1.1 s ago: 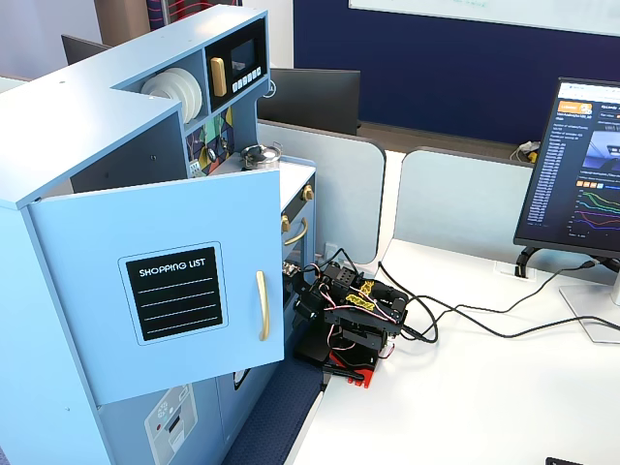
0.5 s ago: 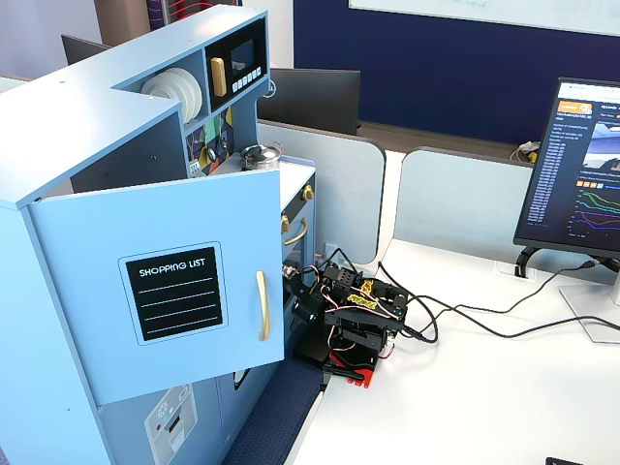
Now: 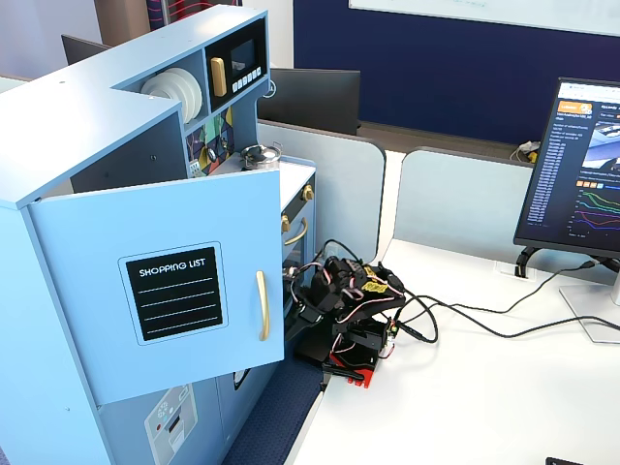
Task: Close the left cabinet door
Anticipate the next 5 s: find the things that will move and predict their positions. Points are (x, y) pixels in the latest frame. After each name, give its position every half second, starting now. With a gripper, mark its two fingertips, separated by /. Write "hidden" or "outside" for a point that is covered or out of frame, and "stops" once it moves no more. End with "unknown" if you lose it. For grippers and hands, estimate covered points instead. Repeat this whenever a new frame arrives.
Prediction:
blue cabinet door with shopping list: (168, 281) (168, 281) (168, 281) (168, 281) (161, 274) (142, 259) (125, 253) stops
black robot gripper: (280, 335)/(286, 339) (283, 313)/(296, 316) (303, 308)/(317, 314) (299, 335)/(315, 341) (261, 330)/(275, 338) (218, 300)/(227, 309) (197, 276)/(201, 283) (189, 262)/(192, 270) (198, 267)/(201, 275) (225, 280)/(228, 286) (268, 305)/(271, 308)

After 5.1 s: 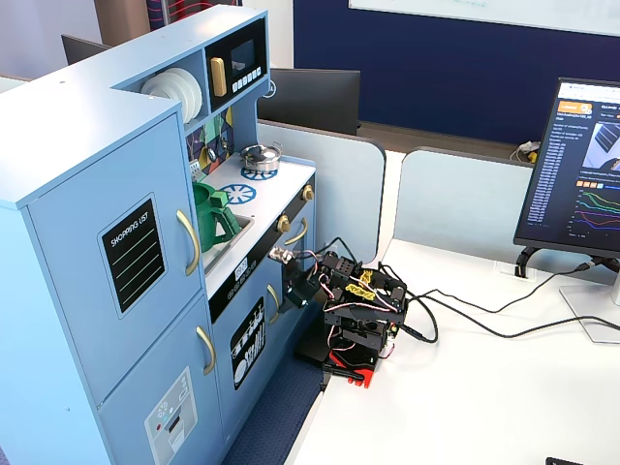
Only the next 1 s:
black robot gripper: (277, 310)/(280, 313) (286, 320)/(289, 322) (292, 325)/(294, 327)

